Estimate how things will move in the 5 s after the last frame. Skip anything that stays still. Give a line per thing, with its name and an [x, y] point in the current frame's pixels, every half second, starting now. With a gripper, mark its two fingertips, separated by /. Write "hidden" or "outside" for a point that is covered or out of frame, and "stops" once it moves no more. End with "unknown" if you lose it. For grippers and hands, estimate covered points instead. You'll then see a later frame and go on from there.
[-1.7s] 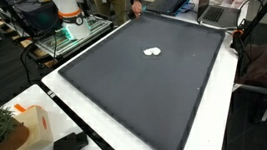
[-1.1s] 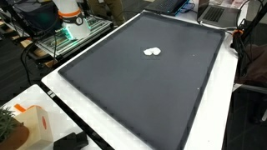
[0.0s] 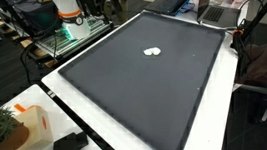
gripper: [109, 24]/[120, 13] [137, 24]/[144, 14] [137, 36]/[144, 27] [140, 33]/[146, 24] [139, 32]/[146, 23] [139, 34]/[145, 26] [143, 32]/[149, 24] [146, 31]/[152, 23] [150, 31]/[156, 23] [146, 46]/[152, 38] [145, 51]/[152, 42]

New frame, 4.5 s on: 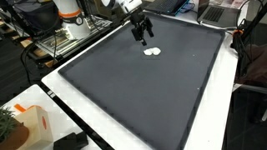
gripper: [146, 45]/[152, 37] [145, 51]/[152, 43] [148, 47]/[155, 39] [147, 45]/[155, 36] [147, 45]/[156, 36] [151, 44]/[159, 35] [152, 43]/[159, 35] [154, 42]/[161, 34] [157, 38]/[165, 30] [157, 38]/[165, 31] [157, 39]/[165, 33]

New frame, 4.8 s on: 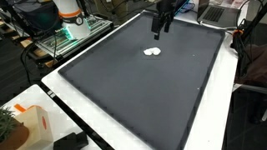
gripper: [157, 40]/[166, 33] [154, 38]/[163, 32] [160, 36]/[170, 30] [165, 37]/[174, 31] [168, 37]/[177, 31] [169, 39]/[178, 33] [172, 41]/[181, 35] [175, 43]/[184, 36] [177, 46]/[186, 39] [171, 46]/[180, 40] [166, 43]/[176, 37]

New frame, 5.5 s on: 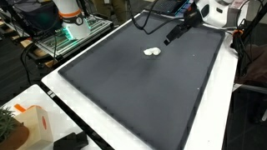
gripper: [165, 44]/[176, 38] [157, 49]/[169, 43] [149, 54]/[164, 47] [152, 51]/[167, 46] [154, 49]/[169, 44] [160, 35]/[173, 27] [154, 13]/[168, 6] [154, 12]/[167, 6] [153, 12]/[166, 5] outside outside

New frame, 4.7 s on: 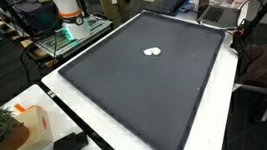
teal measuring cup: hidden hidden hidden hidden hidden hidden hidden [136, 1] [141, 9] [145, 19] [145, 31]
gripper: outside outside outside outside outside outside outside outside outside [146, 4]/[151, 3] [145, 14]/[148, 13]

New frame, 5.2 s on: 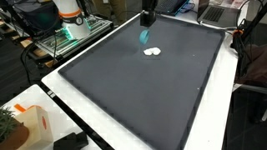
teal measuring cup: [145, 35] [145, 42] [145, 44] [143, 36] [142, 21] [141, 6] [140, 0] hidden hidden hidden hidden
gripper: [147, 20]/[150, 18] [148, 29]/[151, 26] [149, 34]/[152, 31] [147, 21]/[150, 18] outside outside outside outside outside [134, 1]/outside [120, 22]/[130, 16]

